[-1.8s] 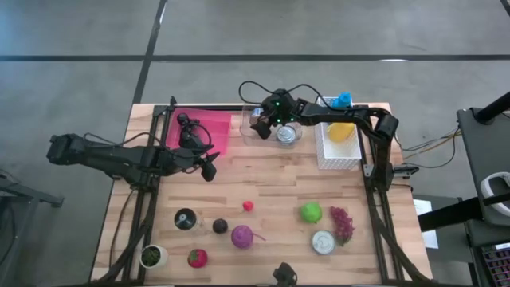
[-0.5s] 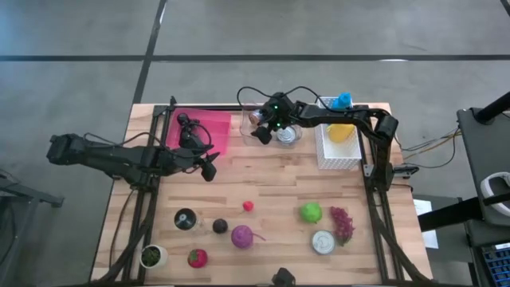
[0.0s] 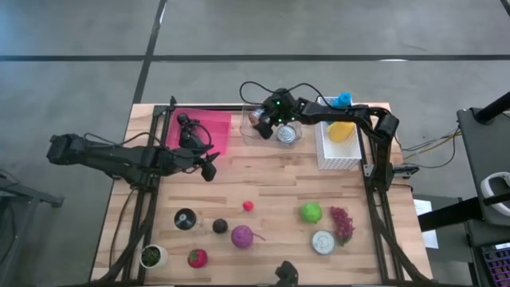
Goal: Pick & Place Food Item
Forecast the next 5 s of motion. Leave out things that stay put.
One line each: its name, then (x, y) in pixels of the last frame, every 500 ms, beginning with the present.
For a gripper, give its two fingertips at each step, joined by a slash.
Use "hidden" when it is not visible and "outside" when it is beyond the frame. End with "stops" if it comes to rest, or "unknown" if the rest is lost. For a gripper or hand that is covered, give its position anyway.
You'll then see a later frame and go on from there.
robot's right gripper: (253, 127)/(262, 116) (251, 132)/(260, 122) (247, 137)/(254, 126) (247, 132)/(254, 120) (249, 136)/(256, 125) (249, 148)/(255, 137) (254, 153)/(258, 141) (256, 155)/(260, 142) (252, 133)/(261, 120) stops

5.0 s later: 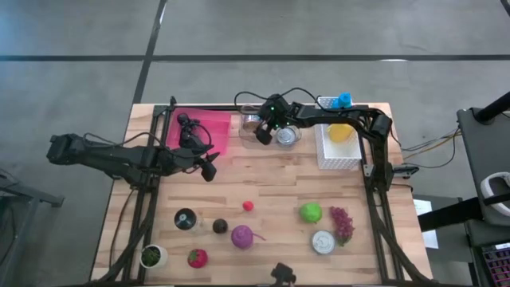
tin can with orange label: (250, 123) (248, 131) (248, 132) (248, 132) (248, 132) (248, 132) (247, 132) (248, 132) (253, 135) (257, 138) (258, 138)
robot's right gripper: (253, 132)/(261, 118) (252, 142)/(257, 128) (254, 148)/(257, 134) (254, 138)/(259, 123) (252, 137)/(258, 123) (251, 138)/(256, 123) (249, 138)/(253, 126) (250, 136)/(253, 129) (255, 137)/(257, 131) (260, 141)/(261, 136) (259, 141)/(262, 131)

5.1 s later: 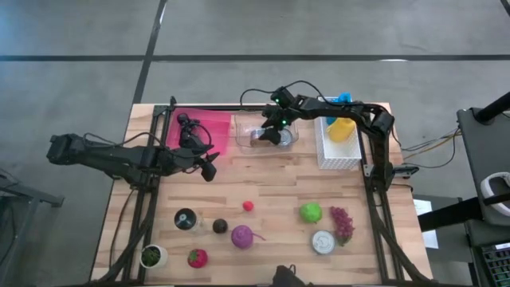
robot's right gripper: (259, 140)/(261, 129) (261, 141)/(264, 129) (261, 140)/(262, 133) (262, 141)/(263, 136) (263, 142)/(265, 137) (262, 142)/(264, 137) (261, 142)/(266, 134) (264, 134)/(270, 126) (276, 133)/(281, 119) (283, 156)/(286, 139) (285, 170)/(286, 152)

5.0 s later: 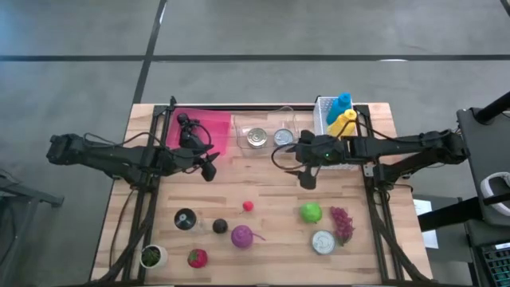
robot's left gripper: (214, 146)/(220, 153) (217, 152)/(221, 160) (203, 181)/(204, 190) (195, 201)/(198, 212) (184, 210)/(189, 219) (182, 209)/(187, 218) (183, 210)/(188, 219) (184, 211)/(188, 219) (185, 214)/(186, 218) (184, 214)/(186, 218) (180, 209)/(182, 213)

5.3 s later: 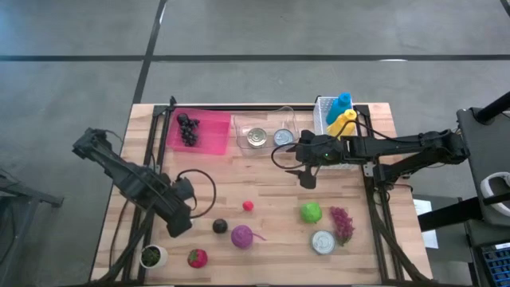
clear bottle with black cap: (185, 216) (190, 192) (196, 168) (225, 162) (246, 161) (252, 165) (252, 167) (250, 168) (249, 168) (252, 169) (257, 170)
robot's left gripper: (180, 207)/(182, 211) (179, 187)/(181, 190) (190, 156)/(192, 159) (220, 146)/(222, 149) (246, 150)/(247, 154) (252, 154)/(253, 158) (253, 153)/(254, 159) (251, 148)/(253, 156) (225, 155)/(226, 163) (225, 169)/(227, 175) (232, 174)/(234, 180)
robot's right gripper: (286, 171)/(286, 153) (285, 171)/(286, 152) (286, 171)/(286, 153) (288, 171)/(289, 152) (298, 169)/(300, 151) stops

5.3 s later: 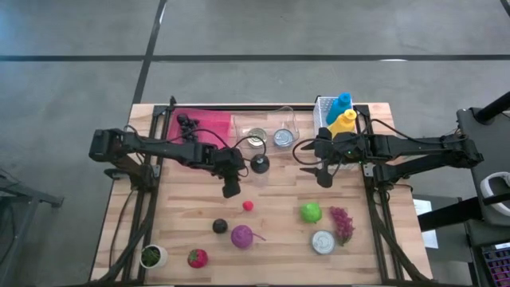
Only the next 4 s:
robot's left gripper: (239, 174)/(240, 180) (249, 172)/(250, 178) (249, 171)/(250, 177) (235, 158)/(236, 165) (228, 158)/(230, 165) stops
robot's right gripper: (300, 169)/(301, 150) (300, 169)/(301, 150) (300, 169)/(301, 151) (300, 169)/(301, 150) (300, 169)/(301, 151) (289, 170)/(291, 151) (273, 176)/(274, 160) (268, 178)/(269, 161) (266, 178)/(267, 161)

